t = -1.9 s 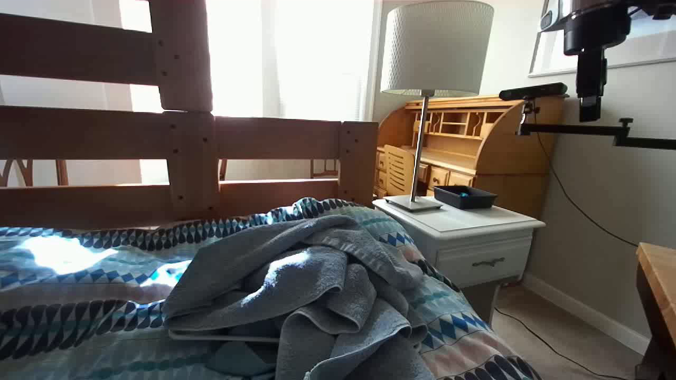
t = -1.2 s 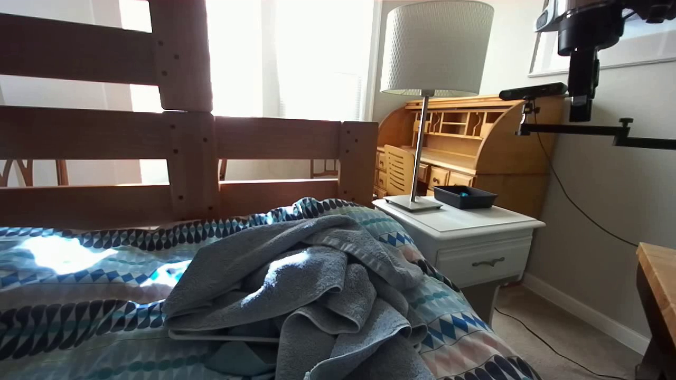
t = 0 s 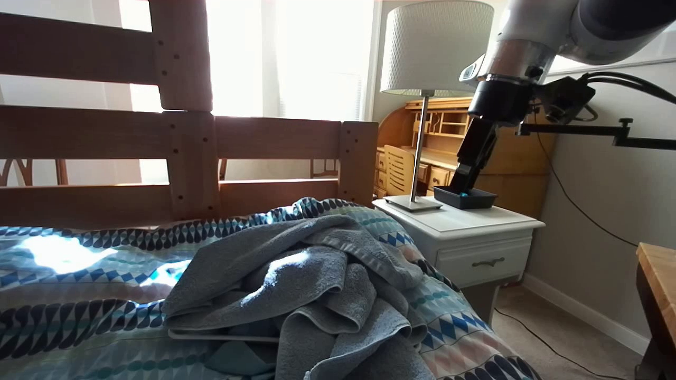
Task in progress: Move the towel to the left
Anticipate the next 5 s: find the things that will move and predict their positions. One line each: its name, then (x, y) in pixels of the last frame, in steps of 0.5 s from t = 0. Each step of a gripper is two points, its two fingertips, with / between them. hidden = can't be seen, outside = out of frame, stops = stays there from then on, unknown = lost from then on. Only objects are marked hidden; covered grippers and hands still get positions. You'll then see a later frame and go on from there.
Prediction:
grey-blue towel: (304, 293) (304, 293) (304, 293) (304, 293) (304, 293) (304, 293) (304, 293) (304, 293) (303, 293) (302, 286) (298, 263)
gripper: (465, 188)/(456, 189) (463, 187)/(455, 188) (452, 212)/(450, 218) (429, 231)/(421, 239) (404, 239)/(387, 245) (390, 245)/(365, 248) (384, 238)/(358, 241) (372, 251)/(359, 252) (360, 253)/(357, 253) (333, 202)/(330, 201) (310, 123)/(307, 120)

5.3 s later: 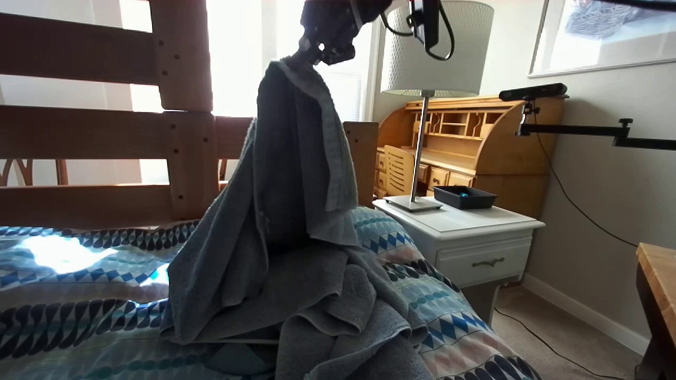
grey-blue towel: (296, 251) (276, 213) (258, 208) (240, 205) (222, 203) (238, 207) (256, 212) (267, 226) (273, 243) (300, 324) (302, 324)
gripper: (295, 70)/(292, 65) outside outside outside outside outside outside (278, 71)/(279, 60) (306, 89)/(310, 71) (292, 72)/outside (281, 58)/outside

